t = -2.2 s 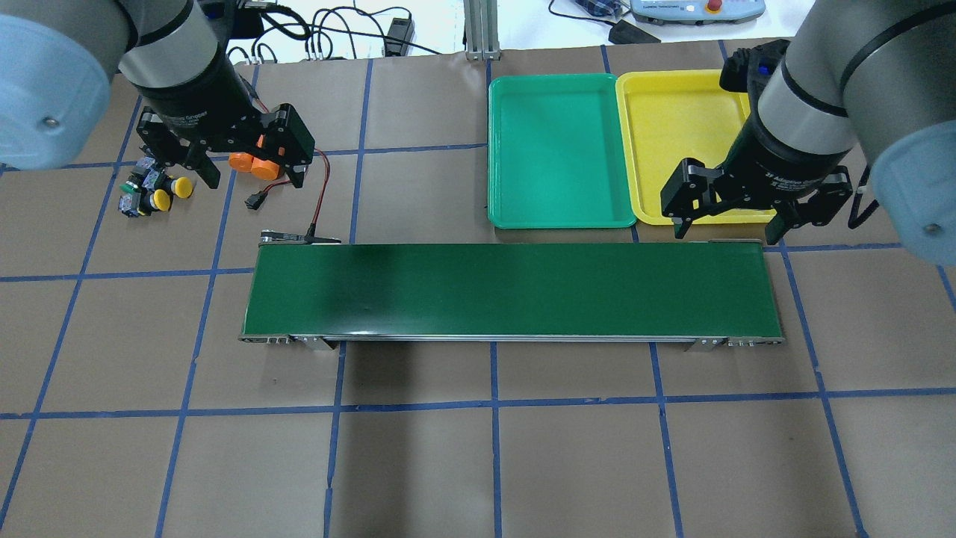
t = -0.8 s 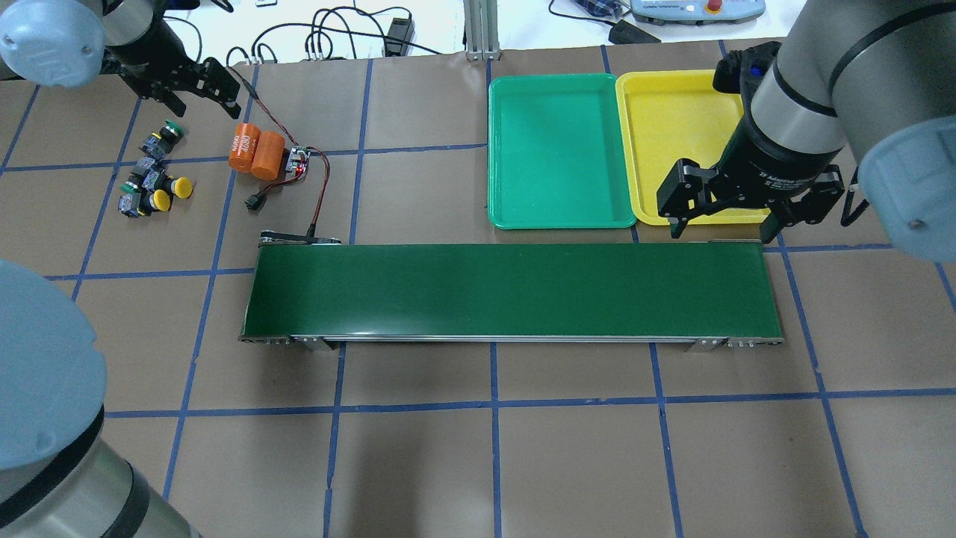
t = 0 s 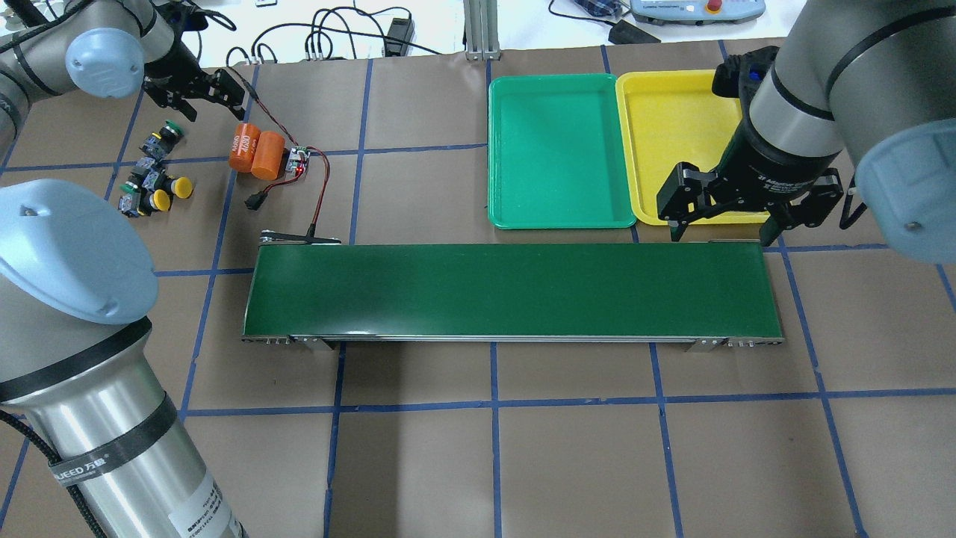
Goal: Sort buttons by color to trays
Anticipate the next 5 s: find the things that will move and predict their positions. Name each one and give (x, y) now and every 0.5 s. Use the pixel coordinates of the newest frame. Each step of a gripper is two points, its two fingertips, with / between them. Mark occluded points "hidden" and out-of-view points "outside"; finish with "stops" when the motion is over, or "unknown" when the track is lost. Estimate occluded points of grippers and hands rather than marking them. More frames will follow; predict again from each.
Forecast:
orange cylinder marked 4680: (243, 146) (243, 146) (243, 148) (238, 152) (231, 152) (221, 141) (240, 171) (269, 213) (304, 252) (309, 266) (316, 275)
robot's left gripper: (196, 117)/(240, 116) (209, 135)/(251, 134) (214, 145)/(254, 145) (213, 146)/(253, 147) (215, 152)/(249, 152) (219, 143)/(239, 143) (219, 159)/(234, 168) (275, 208)/(283, 230) (301, 246)/(303, 272) (304, 255)/(307, 284) (267, 196)/(275, 245)

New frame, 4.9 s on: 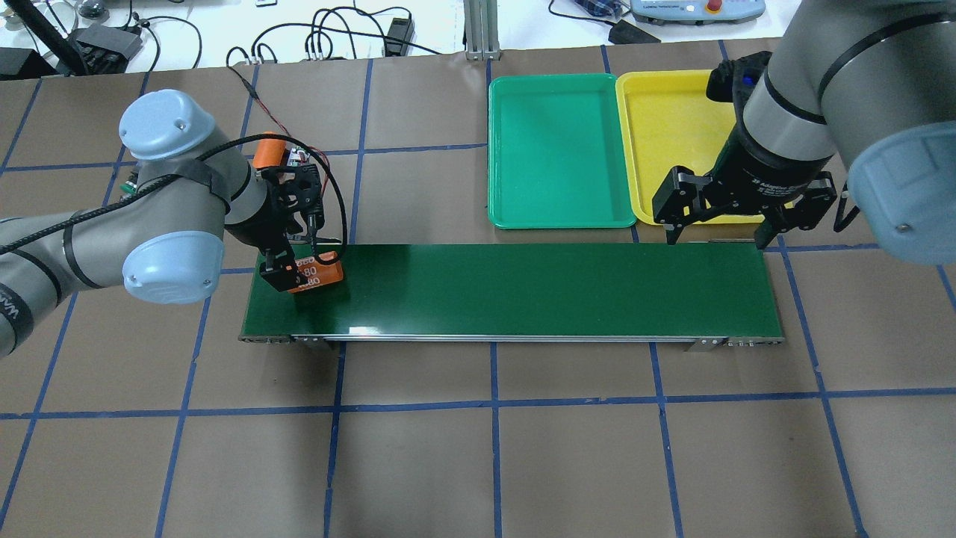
orange cylinder marked 4680: (314, 273) (329, 284) (343, 289) (355, 293) (366, 290) (379, 290) (391, 290) (403, 290) (413, 290) (422, 290) (441, 290)
plain orange cylinder: (267, 155) (267, 155) (267, 155) (267, 155) (267, 160) (266, 159) (245, 144) (236, 179) (276, 235) (302, 261) (315, 275)
robot's left gripper: (278, 206)/(285, 256) (213, 133)/(235, 169) (222, 128)/(256, 143) (224, 147)/(265, 155) (243, 158)/(283, 162) (256, 164)/(280, 165) (236, 152)/(256, 157) (227, 187)/(237, 203) (283, 244)/(291, 267) (290, 260)/(295, 287) (300, 250)/(306, 289)

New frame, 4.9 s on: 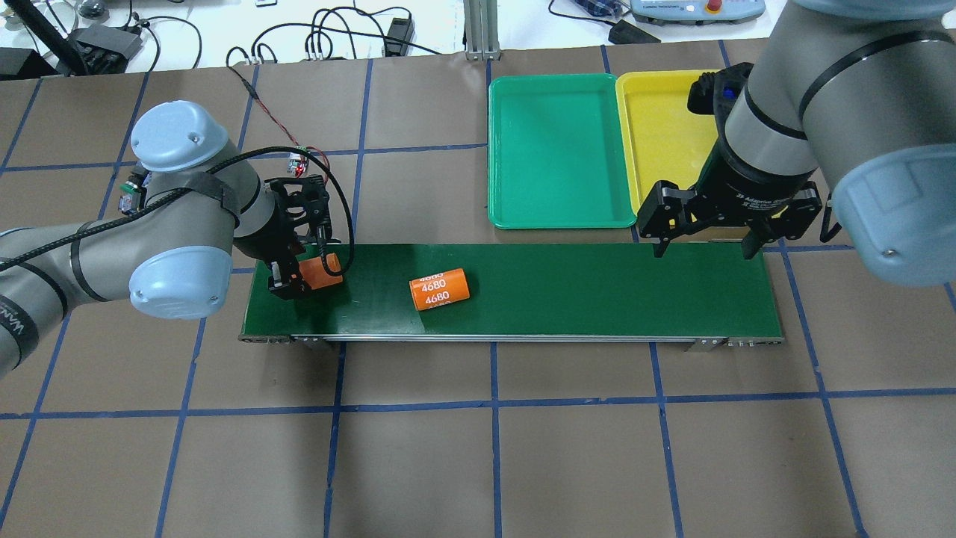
orange cylinder marked 4680: (439, 290) (451, 288) (464, 288) (476, 288) (487, 288) (498, 288) (508, 288) (521, 288) (534, 288) (545, 288) (556, 288)
plain orange cylinder: (314, 273) (325, 286) (338, 294) (349, 290) (360, 287) (371, 287) (381, 287) (394, 287) (407, 287) (416, 287) (427, 287)
green push button with yellow tab: hidden hidden (161, 140) (161, 140) (161, 140) (162, 140) (168, 138) (181, 133) (215, 164) (264, 225) (303, 264)
robot's left gripper: (301, 255)/(305, 288) (270, 212)/(278, 262) (172, 144)/(174, 190) (115, 129)/(136, 159) (127, 136)/(161, 150) (151, 148)/(183, 154) (160, 146)/(174, 148) (172, 138)/(185, 140) (208, 180)/(225, 179) (259, 243)/(278, 241) (297, 276)/(315, 275)

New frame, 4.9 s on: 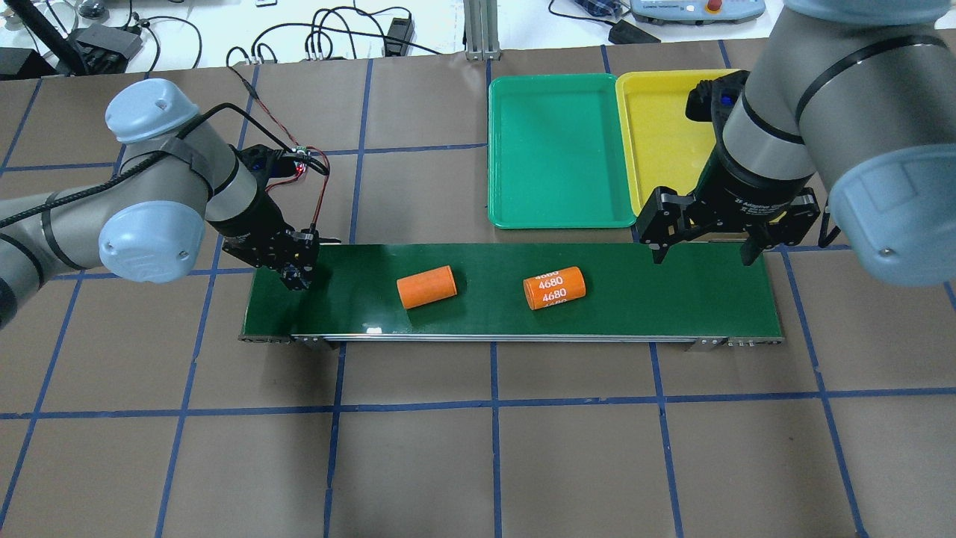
orange cylinder marked 4680: (554, 288) (566, 287) (577, 286) (588, 284) (600, 284) (612, 284) (624, 284) (636, 284) (649, 284) (659, 284) (673, 284)
plain orange cylinder: (426, 287) (438, 287) (449, 287) (461, 287) (473, 287) (485, 287) (497, 287) (509, 287) (520, 287) (530, 287) (544, 287)
green push button with yellow tab: (300, 263) (318, 271) (331, 275) (343, 275) (354, 275) (366, 275) (378, 275) (389, 274) (399, 273) (409, 273) (423, 273)
green push button: hidden (139, 176) (139, 176) (139, 176) (139, 176) (139, 176) (138, 176) (137, 175) (133, 170) (140, 165) (191, 192)
robot's left gripper: (294, 274)/(312, 274) (269, 249)/(310, 248) (163, 168)/(213, 162) (121, 138)/(164, 139) (123, 133)/(161, 139) (130, 153)/(166, 158) (138, 166)/(172, 171) (149, 172)/(166, 175) (131, 158)/(147, 161) (146, 150)/(165, 151) (201, 191)/(226, 190)

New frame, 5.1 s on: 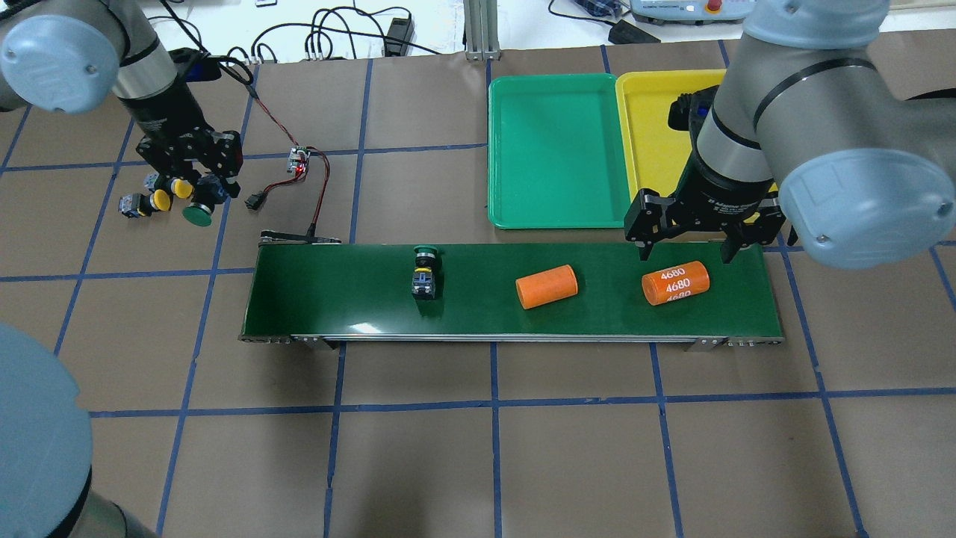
orange cylinder marked 4680: (675, 284) (688, 284) (700, 284) (712, 284) (725, 284) (735, 283) (744, 283) (757, 282) (772, 282) hidden hidden
plain orange cylinder: (547, 287) (558, 287) (570, 285) (582, 285) (593, 285) hidden hidden hidden (644, 285) (654, 285) (662, 285)
green push button with yellow tab: (426, 273) (435, 273) (448, 273) (460, 273) (471, 273) (481, 273) (490, 273) (503, 273) (517, 273) (522, 270) (530, 255)
green push button: (205, 202) (264, 246) (309, 275) (324, 278) (336, 278) (346, 279) (355, 279) (367, 279) (383, 279) (393, 279) (401, 279)
robot's left gripper: (211, 196)/(235, 195) (270, 236)/(295, 235) (307, 265)/(331, 263) (288, 256)/(340, 250) (211, 186)/(266, 180) (141, 145)/(185, 153) (149, 154)/(172, 180) (154, 165)/(167, 195) (169, 167)/(174, 200) (174, 171)/(179, 202) (181, 180)/(184, 195)
robot's right gripper: (646, 254)/(721, 257) (638, 256)/(712, 258) (609, 248)/(679, 250) (587, 247)/(656, 248) (565, 239)/(632, 241) (526, 243)/(590, 249) (499, 255)/(560, 264) (486, 268)/(545, 277) (491, 277)/(545, 285) (511, 285)/(534, 289) (526, 253)/(547, 257)

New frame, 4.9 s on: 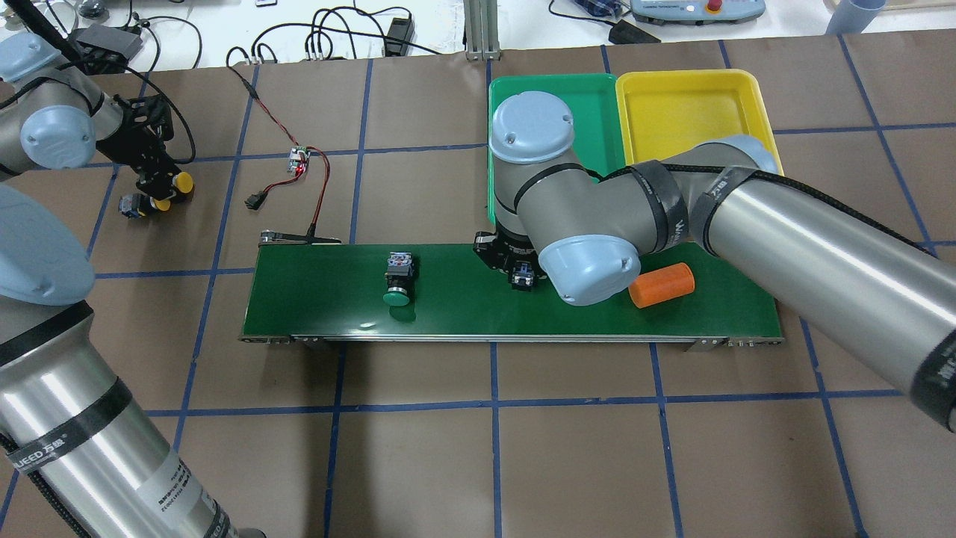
plain orange cylinder: (660, 285) (676, 285) (688, 285) (699, 285) (710, 284) (722, 284) (734, 284) (746, 284) (756, 284) (771, 285) (795, 287)
green push button with yellow tab: (523, 265) (574, 196) (586, 164) (587, 163) (597, 170) (600, 175) (600, 176) (600, 176) (600, 176) (600, 176) hidden
green push button: (399, 279) (412, 279) (424, 279) (434, 279) (444, 279) (456, 279) (466, 279) (477, 279) (486, 279) (497, 279) (507, 279)
yellow push button: (169, 185) (170, 169) (193, 180) (241, 218) (288, 253) (302, 264) (322, 265) (336, 265) (347, 266) (356, 266) (365, 266)
robot's left gripper: (180, 178)/(183, 197) (177, 166)/(182, 178) (199, 172)/(210, 177) (242, 224)/(259, 222) (293, 258)/(312, 254) (305, 270)/(320, 267) (295, 264)/(338, 257) (255, 202)/(307, 196) (146, 158)/(190, 165) (129, 155)/(152, 183) (141, 179)/(151, 212)
robot's right gripper: (521, 262)/(542, 266) (578, 195)/(600, 199) (577, 169)/(596, 171) (578, 172)/(597, 172) (592, 178)/(610, 177) (588, 177)/(624, 176) (591, 168)/(647, 167) (614, 172)/(682, 175) (602, 201)/(673, 208) (535, 208)/(598, 220) (505, 223)/(563, 235)

